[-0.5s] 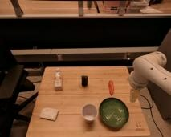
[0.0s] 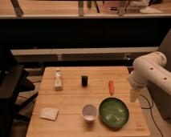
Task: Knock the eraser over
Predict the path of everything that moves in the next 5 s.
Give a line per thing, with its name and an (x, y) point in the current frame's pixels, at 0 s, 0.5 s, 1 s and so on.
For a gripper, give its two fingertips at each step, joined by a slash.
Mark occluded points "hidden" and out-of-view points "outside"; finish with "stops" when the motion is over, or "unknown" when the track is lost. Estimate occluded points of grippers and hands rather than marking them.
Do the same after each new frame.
robot's right gripper: (131, 99)/(126, 80) (131, 99)/(126, 80) (131, 99)/(126, 80) (131, 99)/(126, 80) (128, 96)/(123, 77) (123, 91)/(118, 73) (117, 87)/(111, 70) (112, 87)/(105, 70) (109, 86)/(102, 70) (107, 85)/(99, 70) (106, 85)/(98, 70)

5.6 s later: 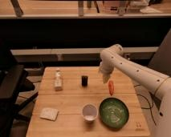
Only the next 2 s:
robot's right gripper: (103, 82)/(97, 72) (99, 78)/(98, 75) (92, 77)/(91, 76) (88, 77)/(87, 76) (85, 77)/(84, 76)

